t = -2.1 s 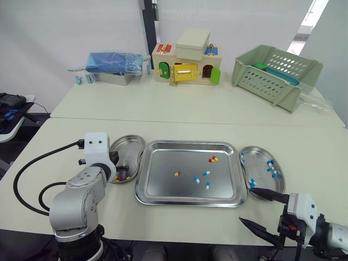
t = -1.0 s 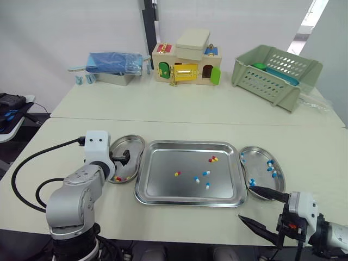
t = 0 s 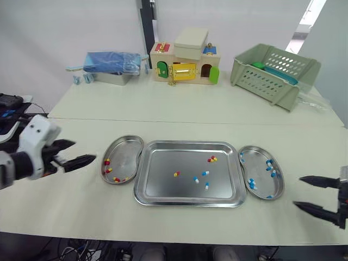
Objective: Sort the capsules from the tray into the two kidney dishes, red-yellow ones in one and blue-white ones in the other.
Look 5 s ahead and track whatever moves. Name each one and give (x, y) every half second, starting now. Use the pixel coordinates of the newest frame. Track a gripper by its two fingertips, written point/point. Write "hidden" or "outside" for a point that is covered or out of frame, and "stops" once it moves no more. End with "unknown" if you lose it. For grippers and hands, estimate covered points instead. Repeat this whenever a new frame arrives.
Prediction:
red-yellow capsule: (177, 174) (176, 174) (176, 174) (175, 174) (177, 174) (177, 174) (177, 173) hidden hidden hidden (129, 173)
left gripper: (76, 142)/(97, 156) (89, 147)/(106, 164) (102, 151)/(115, 171) (123, 156)/(134, 179) (167, 162)/(178, 183) (173, 167)/(184, 181) (176, 169)/(181, 175) (176, 165)/(178, 169) (153, 154)/(155, 157) (129, 154)/(131, 156) (114, 153)/(126, 159)
right gripper: (299, 179)/(293, 202) (284, 191)/(278, 220) (269, 203)/(263, 238) (257, 212)/(250, 251) (252, 210)/(244, 243) (251, 208)/(242, 241) (255, 205)/(244, 235) (257, 203)/(245, 232) (256, 200)/(245, 229) (253, 197)/(243, 226) (252, 195)/(242, 224)

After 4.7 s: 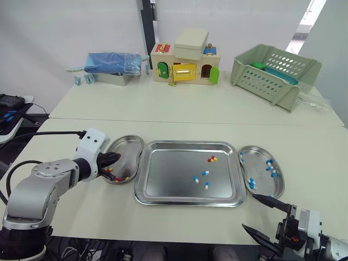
left gripper: (120, 154)/(121, 156) (110, 152)/(130, 162) (95, 154)/(115, 166) (62, 158)/(82, 171) (36, 161)/(57, 176) (50, 170)/(69, 186) (97, 192)/(112, 216) (122, 205)/(141, 233) (127, 207)/(147, 237) (128, 204)/(147, 234) (127, 204)/(147, 233)
right gripper: (252, 195)/(242, 224) (252, 195)/(242, 223) (263, 190)/(256, 218) (293, 174)/(282, 194) (317, 162)/(304, 176) (318, 163)/(305, 177) (316, 163)/(304, 177) (308, 163)/(299, 179) (257, 158)/(253, 179) (206, 163)/(199, 184) (196, 173)/(192, 187)

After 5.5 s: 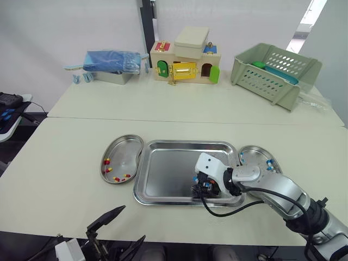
blue-white capsule: (196, 179) (216, 178) (237, 176) (257, 175) (260, 178) (259, 179) (258, 179) (256, 178) (258, 178) (260, 179) hidden
left gripper: (126, 206)/(146, 235) (133, 207)/(150, 240) (140, 208)/(154, 245) (147, 209)/(158, 250) (147, 208)/(158, 249) (126, 188)/(141, 219) (87, 174)/(106, 197) (45, 163)/(69, 179) (96, 186)/(115, 213) (139, 207)/(153, 242) (146, 215)/(162, 251)
right gripper: (195, 177)/(193, 187) (216, 175)/(214, 183) (237, 174)/(235, 179) (257, 173)/(257, 176) (264, 169)/(259, 182) (286, 161)/(277, 180) (297, 162)/(287, 181) (305, 167)/(294, 184) (272, 161)/(266, 183) (238, 158)/(237, 183) (207, 169)/(204, 195)

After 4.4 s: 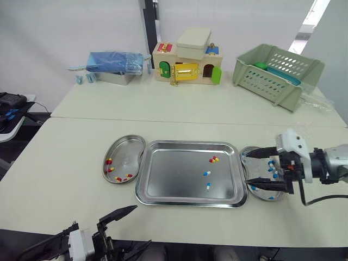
blue-white capsule: (208, 186) (207, 186) (207, 186) (207, 186) (208, 185) (235, 179) (263, 179) (261, 193) (261, 193) (258, 191) (257, 190)
left gripper: (138, 206)/(152, 240) (145, 213)/(160, 249) (144, 215)/(160, 250) (142, 212)/(159, 246) (142, 210)/(159, 244) (150, 210)/(162, 249) (155, 205)/(165, 244) (157, 192)/(168, 230) (123, 173)/(139, 200) (57, 168)/(79, 184) (55, 178)/(74, 197)
right gripper: (245, 156)/(244, 181) (213, 167)/(211, 192) (206, 176)/(204, 192) (206, 180)/(204, 191) (207, 181)/(205, 188) (234, 174)/(234, 181) (263, 171)/(260, 180) (270, 166)/(262, 186) (295, 163)/(285, 182) (312, 167)/(301, 183) (311, 167)/(301, 184)

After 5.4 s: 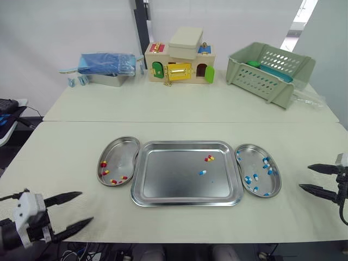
blue-white capsule: (203, 172) (204, 173) (205, 173) (204, 173) (204, 172) (214, 171) (236, 170) (264, 175) (267, 180) stops
left gripper: (83, 192)/(94, 217) (117, 201)/(126, 234) (138, 205)/(146, 243) (138, 204)/(147, 241) (138, 202)/(149, 239) (140, 205)/(150, 242) (144, 211)/(151, 250) (150, 214)/(155, 257) (153, 210)/(159, 252) (155, 204)/(163, 245) (139, 192)/(150, 227)
right gripper: (307, 167)/(299, 185) (248, 161)/(246, 185) (212, 159)/(213, 183) (208, 164)/(208, 180) (204, 168)/(204, 176) (213, 168)/(213, 173) (236, 168)/(236, 172) (264, 173)/(263, 177) (268, 176)/(266, 182) (270, 173)/(268, 188) (280, 167)/(275, 190)

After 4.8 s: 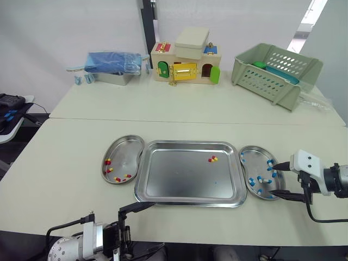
left gripper: (157, 203)/(165, 243) (112, 176)/(127, 203) (68, 154)/(89, 170) (53, 156)/(74, 170) (96, 151)/(108, 171) (170, 148)/(172, 172) (203, 153)/(203, 166) (211, 155)/(212, 166) (212, 157)/(213, 165) (207, 156)/(208, 161) (182, 148)/(183, 151)
right gripper: (271, 167)/(268, 191) (293, 167)/(286, 187) (312, 168)/(301, 185) (310, 180)/(300, 199) (285, 197)/(276, 222) (264, 204)/(250, 229) (259, 204)/(242, 227) (256, 204)/(238, 226) (254, 203)/(236, 224) (253, 202)/(235, 224) (247, 205)/(233, 233)

